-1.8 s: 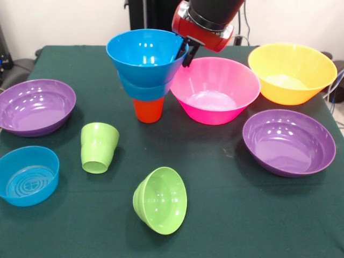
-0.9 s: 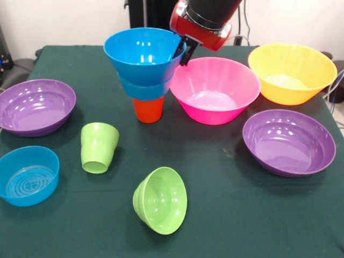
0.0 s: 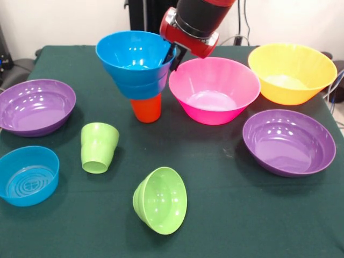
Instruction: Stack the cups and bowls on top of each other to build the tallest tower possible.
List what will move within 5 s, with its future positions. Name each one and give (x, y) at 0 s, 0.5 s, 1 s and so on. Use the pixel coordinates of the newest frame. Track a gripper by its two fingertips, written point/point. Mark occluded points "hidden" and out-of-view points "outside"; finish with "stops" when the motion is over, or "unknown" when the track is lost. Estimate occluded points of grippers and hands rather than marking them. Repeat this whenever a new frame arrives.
large blue bowl: (136, 58) (137, 57) (137, 57) (140, 58) (142, 59) stops
gripper: (170, 69)/(170, 69) (170, 71)/(170, 71) (170, 71)/(170, 71) (173, 72)/(173, 72) (177, 69)/(177, 69) (179, 65)/(179, 65) (185, 67)/(173, 61) (188, 68)/(170, 60) (188, 68)/(170, 60) (190, 62)/(172, 54) (195, 36)/(175, 26)

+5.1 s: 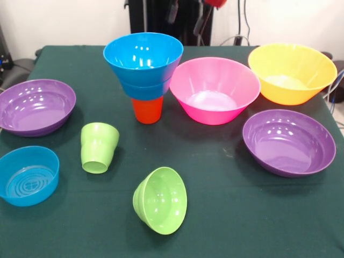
gripper: (195, 32)/(175, 22) outside outside outside (23, 9)/(1, 1) (24, 44)/(1, 37) (40, 61)/(19, 56) (57, 75)/(36, 70) (65, 78)/(45, 75) (73, 80)/(53, 77) (80, 86)/(61, 84)

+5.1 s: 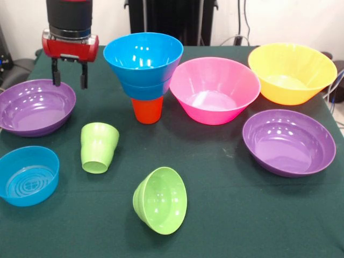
shallow purple bowl: (34, 108) (34, 108) (34, 108) (34, 108) (34, 108) (34, 108) (34, 108) (32, 108) (28, 107) (18, 98) (7, 67)
gripper: (82, 87)/(62, 85) (90, 92)/(71, 90) (93, 93)/(75, 92) (91, 95)/(73, 94) (88, 99)/(69, 98) (84, 104)/(66, 104) (86, 106)/(67, 106) (75, 105)/(75, 105) (72, 104)/(72, 104) (55, 90)/(55, 90) (38, 60)/(38, 60)

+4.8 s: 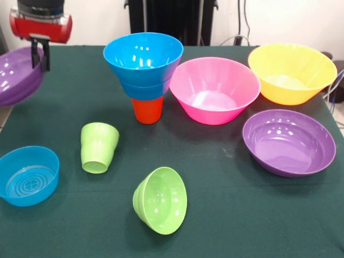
shallow purple bowl: (10, 77) (3, 51) (6, 27) (14, 20) (30, 22) (53, 25) (75, 20) (89, 9) (101, 2) (112, 0) (122, 6)
gripper: (45, 73)/(45, 73) (33, 43)/(33, 43) (35, 18)/(35, 18) (51, 3)/(51, 3) (75, 3)/(75, 3) (104, 6)/(104, 6) (129, 2)/(129, 2) outside outside outside outside

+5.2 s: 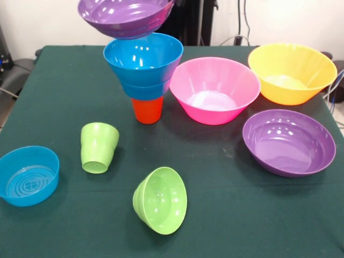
shallow purple bowl: (126, 11) (130, 12) (128, 19) (114, 27) (113, 28) (116, 27) (121, 29) (125, 30) (129, 32) (133, 37) (140, 38)
gripper: (177, 2)/(177, 2) (178, 7)/(178, 7) (173, 20)/(173, 20) (159, 31)/(159, 31) (159, 34)/(159, 34) (160, 34)/(160, 34) (165, 37)/(165, 37) (168, 38)/(168, 38) (172, 40)/(172, 40) (176, 42)/(176, 42) (182, 43)/(182, 43)

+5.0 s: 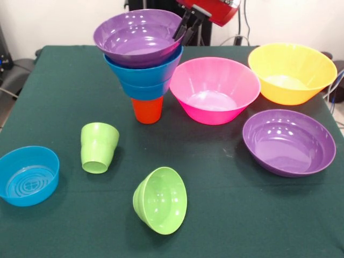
large blue bowl: (144, 59) (144, 59) (141, 61) (136, 62) (134, 63) (138, 63) (144, 62) stops
shallow purple bowl: (140, 38) (141, 40) (136, 43) (131, 44) (131, 47) (136, 47) (144, 47) stops
gripper: (182, 43)/(182, 43) (184, 46)/(184, 46) (177, 51)/(177, 51) (172, 57)/(172, 57) (173, 59)/(173, 59) (178, 60)/(178, 60) (182, 59)/(182, 59) (180, 58)/(180, 58) (188, 64)/(171, 55) (189, 65)/(171, 54) (190, 62)/(171, 51)

